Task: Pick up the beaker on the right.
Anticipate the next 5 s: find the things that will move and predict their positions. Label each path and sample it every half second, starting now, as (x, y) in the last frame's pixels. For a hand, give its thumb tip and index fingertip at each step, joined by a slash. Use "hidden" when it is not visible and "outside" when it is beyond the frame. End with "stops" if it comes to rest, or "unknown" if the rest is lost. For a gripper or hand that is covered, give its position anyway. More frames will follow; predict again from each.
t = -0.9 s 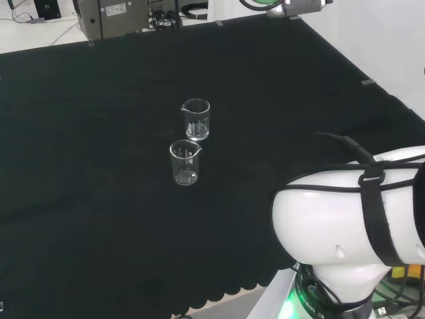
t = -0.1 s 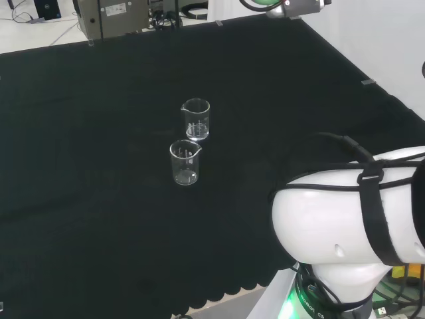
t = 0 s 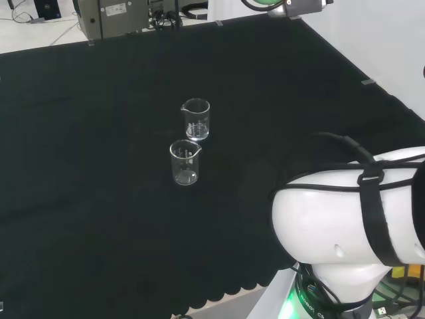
white and black robot hand: outside outside (222, 28)/(232, 4) (217, 55)/(226, 29) (211, 82)/(219, 54) (207, 106)/(212, 78) (207, 110)/(207, 82) (205, 124)/(204, 94) (199, 126)/(197, 95) (192, 124)/(192, 93) (190, 125)/(189, 95)

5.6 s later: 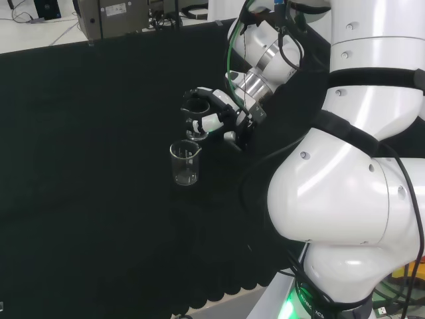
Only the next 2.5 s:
glass beaker with clear liquid: (197, 120) (197, 120) (195, 120) (194, 119) (195, 114) (205, 91)
white and black robot hand: (188, 126)/(186, 97) (189, 126)/(186, 98) (185, 127)/(183, 103) (183, 125)/(183, 104) (183, 120)/(186, 100) (193, 101)/(195, 77)

